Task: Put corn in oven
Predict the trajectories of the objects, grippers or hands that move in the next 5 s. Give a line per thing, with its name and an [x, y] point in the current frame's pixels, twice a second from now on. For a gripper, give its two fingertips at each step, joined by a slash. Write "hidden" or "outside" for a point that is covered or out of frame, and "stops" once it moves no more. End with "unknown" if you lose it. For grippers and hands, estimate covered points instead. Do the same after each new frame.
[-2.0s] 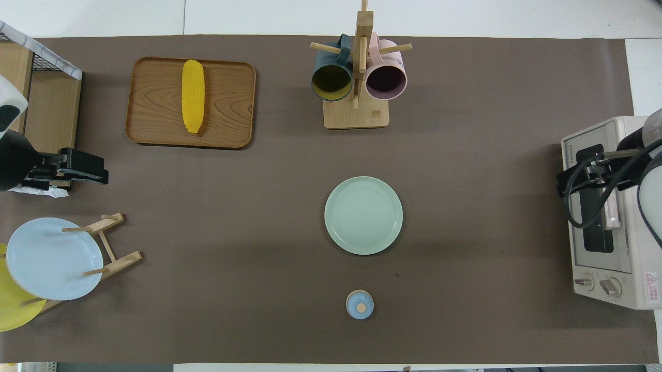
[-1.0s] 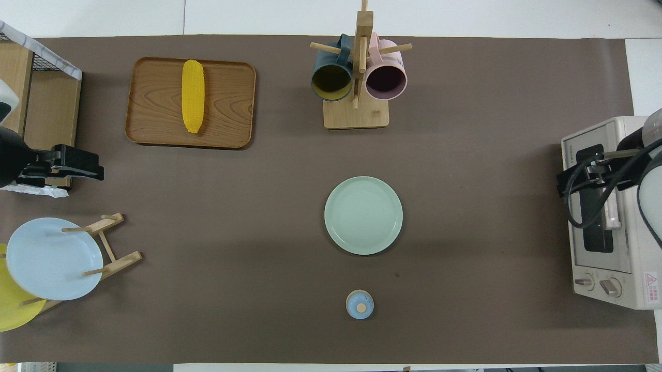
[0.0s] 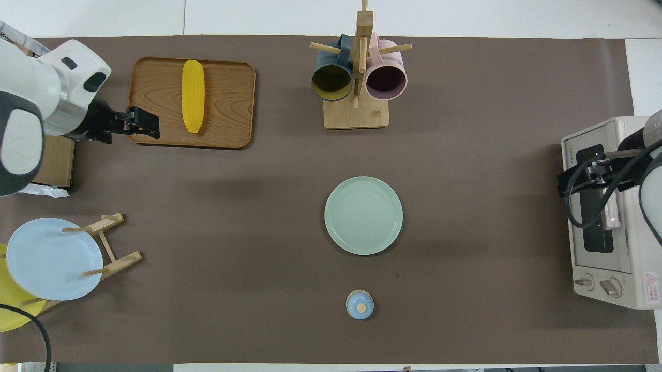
yellow corn cob: [192, 96] [192, 96] [192, 96] [192, 96] [191, 96] [185, 94] [196, 121] [266, 179] [335, 218] [362, 223] [363, 221]
toaster oven door: [595, 194] [595, 194] [595, 194] [595, 194] [595, 194] [584, 196] [574, 197] [557, 199] [541, 201] stops
robot's left gripper: [153, 131]/[107, 136] [200, 108]/[162, 109] [198, 89]/[161, 90] [205, 88]/[171, 89] [201, 86]/[174, 86] [198, 84]/[178, 85] [201, 98]/[177, 100] [278, 163]/[253, 167] [344, 198]/[321, 201] [368, 207]/[346, 211] [370, 205]/[348, 208]
robot's right gripper: [618, 185]/[563, 191] [582, 177]/[568, 181] [594, 193]/[594, 193] [613, 201]/[613, 201] [608, 204]/[607, 204] [587, 204]/[586, 204] [568, 205]/[568, 205] [532, 204]/[531, 204] [504, 204]/[503, 204] [493, 204]/[493, 204] [481, 194]/[475, 195]

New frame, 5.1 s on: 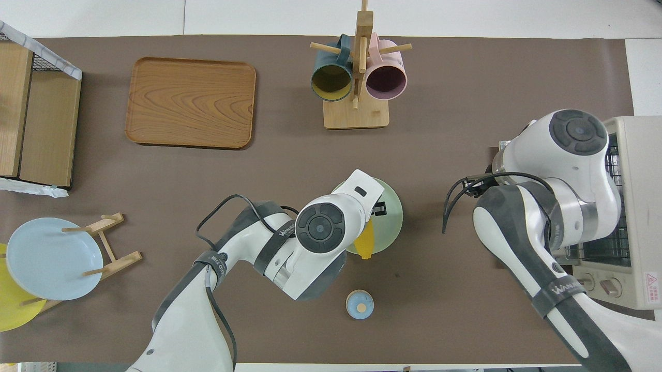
yellow corn cob: [363, 221] [365, 216] [360, 215] hidden [360, 215] [360, 215] [361, 215] [362, 214] [393, 197] [455, 183] [493, 185]
pale green plate: [363, 215] [363, 215] [363, 215] [363, 215] [363, 215] [363, 215] [364, 215] [365, 214] [395, 197] [457, 185] [496, 187]
robot's left gripper: [370, 205]/[348, 208] [372, 201]/[336, 207] [315, 175]/[274, 183] [180, 131]/[135, 139] [127, 145]/[76, 148] [130, 151]/[79, 154] [123, 157]/[70, 159] [121, 160]/[67, 163] [120, 160]/[67, 163] [122, 169]/[68, 172] [119, 169]/[65, 172]
robot's right gripper: [486, 192]/[475, 194] [508, 191]/[486, 194] [464, 205]/[442, 208] [374, 219]/[344, 224] [325, 226]/[300, 234] [327, 223]/[311, 230] [335, 223]/[320, 229] [332, 228]/[330, 228] [350, 213]/[349, 213] [421, 191]/[420, 192] [486, 209]/[484, 209]

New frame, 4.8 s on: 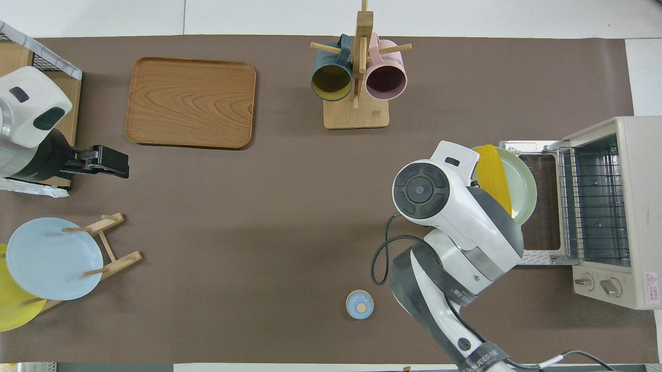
yellow corn cob: [493, 185] hidden hidden hidden hidden hidden hidden [603, 196] stops
pale green plate: [496, 187] hidden hidden hidden hidden hidden hidden [599, 197] stops
robot's right gripper: [452, 201]/[451, 202] [514, 208]/[512, 208] [538, 208]/[536, 208] [548, 209]/[547, 210] [566, 207]/[549, 211] [568, 208]/[553, 211] [573, 209]/[561, 212] [547, 206]/[529, 210] [499, 219]/[498, 219] [490, 234]/[490, 235] [495, 243]/[494, 243]

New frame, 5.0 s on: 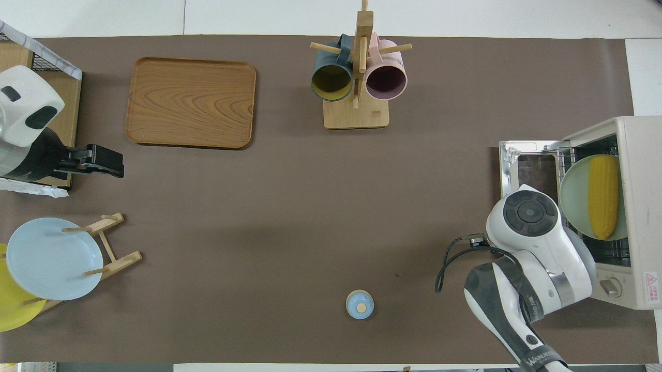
toaster oven door: [537, 203] [537, 203] [537, 203] [540, 202] [556, 199] [576, 196] [590, 195] stops
robot's right gripper: [495, 243]/[494, 243] [498, 243]/[498, 243] [498, 243]/[498, 243] [505, 241]/[504, 241] [538, 221]/[538, 221] [576, 213]/[576, 213] [611, 214]/[611, 214] [619, 217]/[618, 217] [568, 210]/[562, 212] [502, 213]/[485, 217] [559, 200]/[504, 207]

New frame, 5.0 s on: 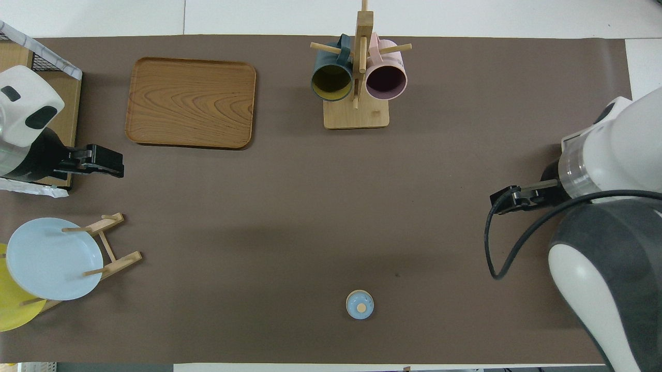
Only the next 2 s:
robot's right gripper: [557, 201]/[502, 208] [572, 184]/[518, 188] [578, 176]/[522, 181] [580, 175]/[524, 180] [588, 175]/[532, 178]

